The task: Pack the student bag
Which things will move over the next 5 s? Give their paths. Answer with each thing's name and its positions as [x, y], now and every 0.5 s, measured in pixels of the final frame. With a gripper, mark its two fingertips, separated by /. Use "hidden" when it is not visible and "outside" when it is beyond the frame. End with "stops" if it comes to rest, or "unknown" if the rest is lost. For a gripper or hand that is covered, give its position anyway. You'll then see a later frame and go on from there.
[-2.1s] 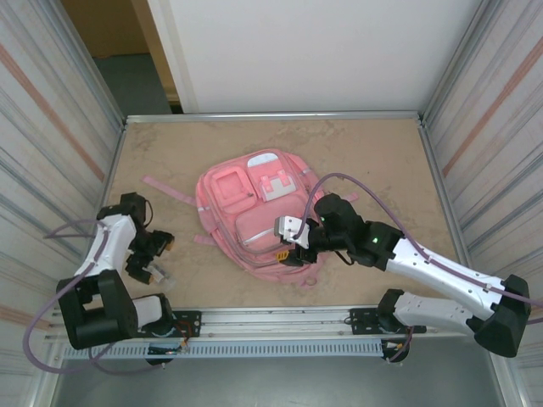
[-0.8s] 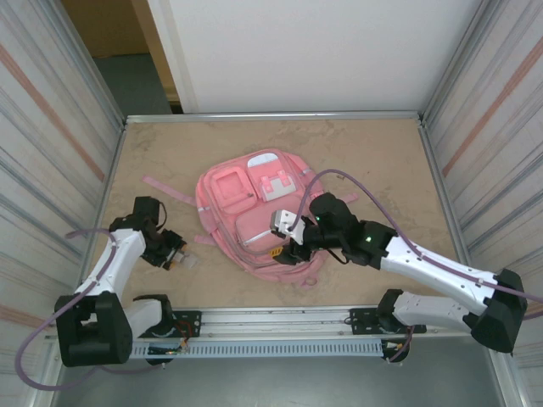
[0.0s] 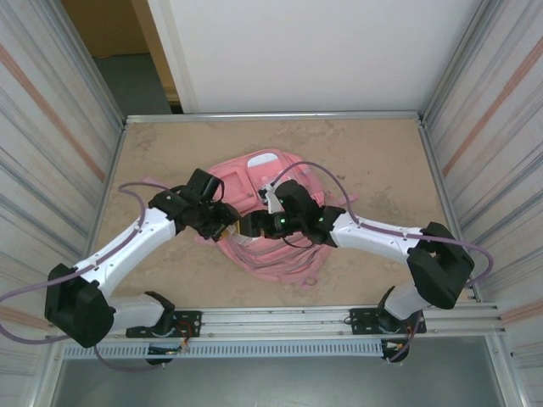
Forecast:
pink backpack: [263, 215] [263, 215] [264, 215] [264, 215] [264, 213] [264, 212] [265, 212] [271, 214] stops
small clear plastic case: [240, 234] [254, 222] [268, 209] [283, 197] [295, 208] [308, 219] [314, 228] [299, 230] [299, 222] [292, 223] [285, 225]
robot's left gripper: [230, 229]/[239, 220] [235, 230]/[243, 220] [238, 233]/[248, 219] [237, 232]/[256, 222] [271, 232]/[284, 250] [271, 233]/[273, 237] [268, 207]/[269, 208] [284, 210]/[285, 211] [289, 206]/[290, 207] [283, 202]/[284, 203] [276, 205]/[276, 205]
robot's right gripper: [236, 230]/[248, 232] [236, 230]/[244, 232] [242, 233]/[245, 234] [287, 208]/[291, 209] [328, 211]/[331, 212] [326, 220]/[329, 222] [320, 245]/[323, 246] [299, 228]/[303, 232] [298, 214]/[305, 222] [298, 221]/[302, 225] [292, 220]/[299, 226]

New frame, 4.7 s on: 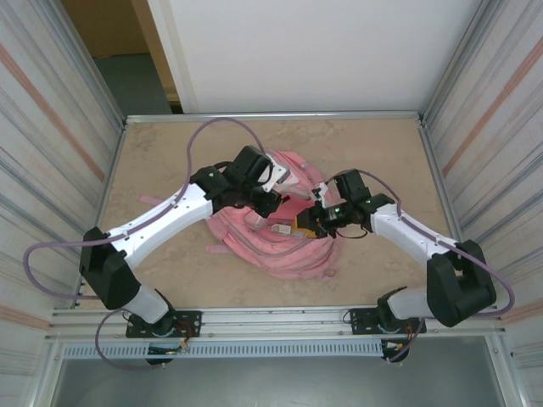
pink backpack: [273, 215] [271, 213] [271, 213] [270, 213] [269, 213] [267, 212] [266, 211] [268, 211] [271, 211] [272, 209] [256, 212]
small clear plastic case: [285, 230] [284, 222] [283, 220] [278, 219] hidden hidden hidden hidden hidden hidden hidden
robot's left gripper: [279, 201]/[280, 201] [277, 205]/[277, 206] [278, 206]/[279, 206] [280, 210]/[281, 211] [281, 209]/[281, 209] [253, 220]/[263, 223] [232, 230]/[244, 226] [247, 233]/[252, 231] [255, 227]/[256, 227] [262, 225]/[262, 225] [269, 238]/[272, 236]
robot's right gripper: [291, 229]/[294, 232] [299, 212]/[307, 217] [294, 234]/[300, 235] [289, 224]/[290, 224] [287, 210]/[288, 210] [301, 228]/[308, 225] [291, 226]/[300, 222] [297, 228]/[308, 227] [305, 203]/[316, 204] [304, 234]/[316, 236] [285, 202]/[292, 203]

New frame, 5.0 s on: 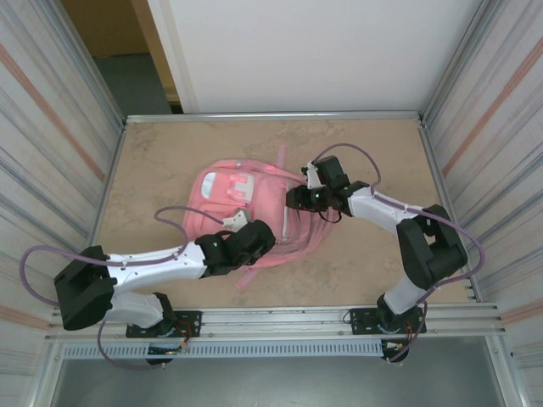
pink backpack: [256, 212] [242, 214] [241, 210] [243, 211] [245, 212] [246, 213] [246, 215] [246, 215] [245, 215] [244, 215] [237, 212]
robot's left gripper: [269, 238]/[272, 236] [258, 232]/[263, 228] [257, 229]/[257, 229] [262, 226]/[262, 225] [263, 224]/[264, 224] [264, 224]/[264, 224] [261, 226]/[261, 226] [261, 227]/[261, 227] [260, 229]/[260, 229] [260, 228]/[260, 228] [250, 229]/[250, 228]
robot's right gripper: [285, 201]/[292, 202] [293, 216]/[303, 215] [269, 237]/[280, 236] [264, 240]/[280, 239] [265, 232]/[287, 231] [277, 231]/[297, 231] [282, 232]/[300, 232] [272, 238]/[289, 237] [274, 237]/[283, 237] [286, 232]/[287, 232] [289, 232]/[289, 232]

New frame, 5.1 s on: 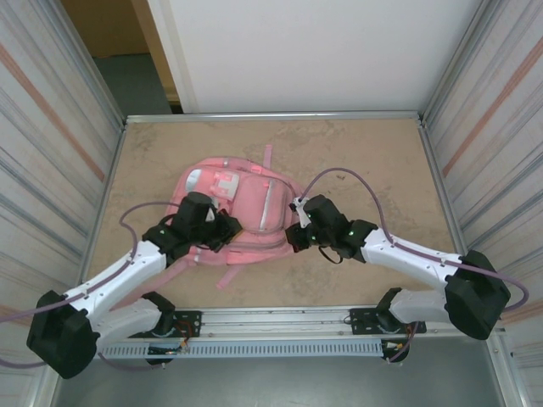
pink backpack: [235, 211] [229, 196] [229, 200] [229, 201] [239, 199] [255, 202] [262, 209] [262, 209] [262, 209] stops
robot's left gripper: [242, 226]/[242, 226] [227, 215]/[227, 215] [227, 218]/[227, 218] [227, 219]/[227, 219] [224, 218]/[224, 218] [213, 193]/[219, 189] [223, 233]/[231, 227] [236, 233]/[239, 231] [243, 228]/[243, 228] [247, 227]/[247, 227] [240, 225]/[240, 225]
robot's right gripper: [285, 234]/[285, 234] [271, 251]/[279, 246] [265, 238]/[276, 229] [267, 235]/[267, 235] [268, 239]/[268, 239] [250, 249]/[250, 249] [249, 258]/[249, 258] [249, 260]/[249, 260] [248, 262]/[255, 256] [258, 253]/[258, 253] [290, 239]/[290, 239]

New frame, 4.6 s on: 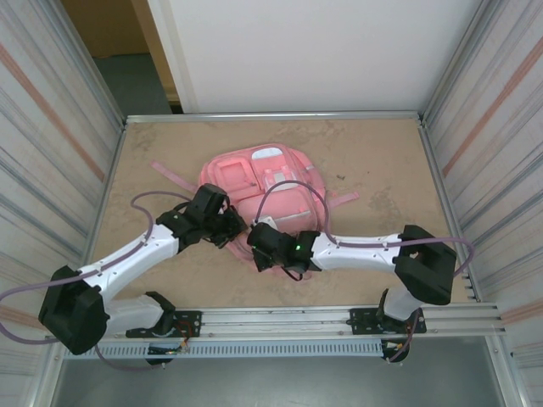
pink backpack: [263, 209] [264, 205] [266, 202] [267, 198] [265, 206] stops
robot's left gripper: [247, 227]/[247, 227] [239, 225]/[239, 224] [226, 204]/[229, 202] [216, 229]/[224, 221] [226, 231]/[232, 224] [231, 230]/[231, 230] [243, 223]/[243, 223] [223, 223]/[245, 218] [175, 213]/[207, 215] [165, 212]/[195, 214] [170, 192]/[198, 196]
robot's right gripper: [258, 252]/[259, 252] [295, 236]/[295, 236] [284, 228]/[284, 228] [256, 236]/[256, 236] [240, 252]/[240, 252] [270, 246]/[271, 246] [285, 233]/[289, 231] [315, 211]/[343, 207] [360, 210]/[393, 213] [370, 213]/[399, 218] [358, 194]/[385, 195]

